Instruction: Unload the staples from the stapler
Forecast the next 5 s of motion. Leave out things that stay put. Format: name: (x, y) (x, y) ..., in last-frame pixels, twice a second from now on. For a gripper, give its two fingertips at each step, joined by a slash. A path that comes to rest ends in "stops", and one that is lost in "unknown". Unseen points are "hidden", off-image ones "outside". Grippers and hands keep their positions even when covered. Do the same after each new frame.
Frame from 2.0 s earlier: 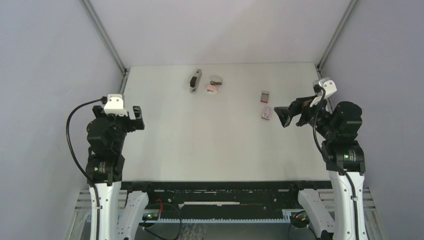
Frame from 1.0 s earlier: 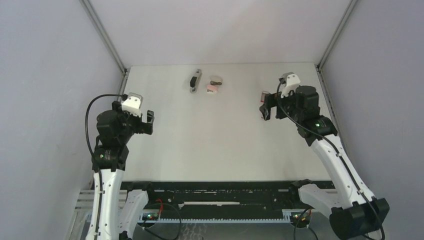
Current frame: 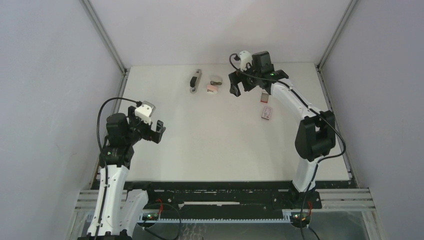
robot's left gripper: (147, 118)/(165, 127) (148, 119)/(165, 129) (150, 123)/(166, 133) (150, 123)/(166, 134) (150, 124)/(166, 134) (151, 125)/(166, 135) (151, 125)/(167, 136) stops
robot's right gripper: (230, 92)/(244, 83) (218, 91)/(228, 78) (212, 91)/(222, 79) (208, 94)/(218, 83) (207, 92)/(216, 79) (209, 97)/(214, 84) (209, 99)/(213, 86) (209, 98)/(211, 87) (209, 94)/(211, 87) stops

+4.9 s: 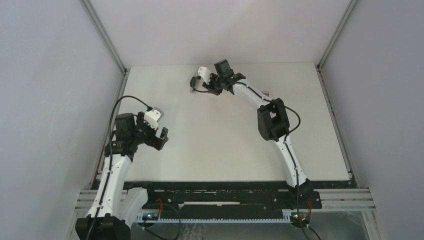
small pink stapler: (212, 89) (217, 103) (222, 120) (224, 122) (225, 121) (225, 120) (225, 120) stops
robot's left gripper: (152, 128)/(167, 138) (161, 119)/(174, 129) (189, 108)/(197, 115) (208, 113)/(213, 115) (217, 112)/(220, 113) (216, 115)/(219, 115) (217, 117)/(219, 117) (220, 120)/(221, 120) stops
robot's right gripper: (209, 92)/(210, 89) (215, 103)/(216, 100) (220, 120)/(221, 117) (222, 119)/(223, 115) (220, 123)/(221, 119) (223, 121)/(224, 117) stops

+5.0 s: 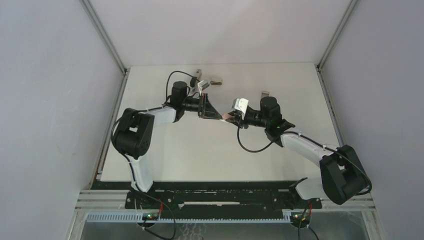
small pink stapler: (227, 118) (227, 118) (224, 118) (222, 116) (219, 115) (217, 114) stops
robot's left gripper: (222, 118)/(222, 117) (222, 117)/(222, 117) (218, 117)/(218, 117) (215, 114)/(215, 114) (213, 114)/(213, 114) (213, 114)/(213, 114) (209, 111)/(209, 111) (209, 111)/(209, 111) (210, 113)/(210, 113) (210, 113)/(210, 113) (206, 110)/(206, 110)
robot's right gripper: (225, 119)/(226, 115) (225, 119)/(226, 115) (218, 121)/(223, 109) (216, 112)/(227, 101) (215, 112)/(229, 101) (214, 115)/(228, 104) (218, 113)/(231, 105) (213, 116)/(227, 107) (211, 111)/(226, 103) (215, 111)/(229, 105) (222, 108)/(232, 105)

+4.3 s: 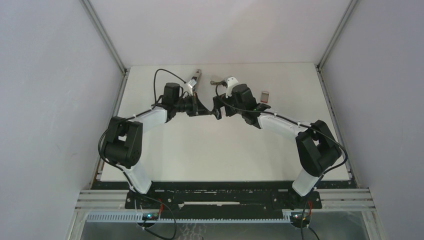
small pink stapler: (215, 112) (215, 112) (216, 112) (217, 113) (220, 122) (222, 126) (224, 129) (225, 128) (226, 127) stops
robot's left gripper: (210, 113)/(210, 113) (208, 111)/(208, 111) (207, 108)/(207, 108) (207, 111)/(207, 111) (210, 118)/(210, 118) (212, 122)/(212, 122) (213, 124)/(213, 124) (212, 124)/(213, 126) (196, 111)/(202, 115) (170, 103)/(180, 109) (159, 113)/(172, 120)
robot's right gripper: (213, 112)/(228, 105) (219, 109)/(230, 105) (224, 106)/(234, 104) (220, 111)/(228, 104) (221, 118)/(226, 108) (220, 129)/(222, 122) (220, 130)/(220, 127) (220, 131)/(220, 129) (221, 128)/(222, 126) (224, 122)/(226, 119) (221, 116)/(223, 112)

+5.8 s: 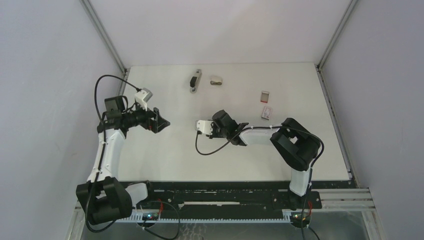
robot's right gripper: (216, 129)/(217, 125) (215, 132)/(215, 127) (212, 132)/(211, 128) (209, 132)/(208, 128) (205, 135)/(204, 131) (201, 134)/(201, 130) (199, 128)/(199, 125) (203, 131)/(204, 127) (206, 131)/(207, 127) (208, 133)/(209, 129) (210, 127)/(211, 123)

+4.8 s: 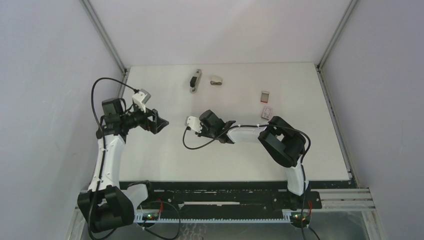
robot's left gripper: (155, 113)/(168, 122) (153, 113)/(167, 120) (165, 113)/(175, 118) (194, 103)/(203, 106) (205, 102)/(212, 102) (209, 107)/(214, 107) (213, 111)/(216, 110) stops
robot's right gripper: (207, 132)/(208, 127) (210, 115)/(211, 111) (214, 106)/(217, 102) (216, 109)/(219, 106) stops

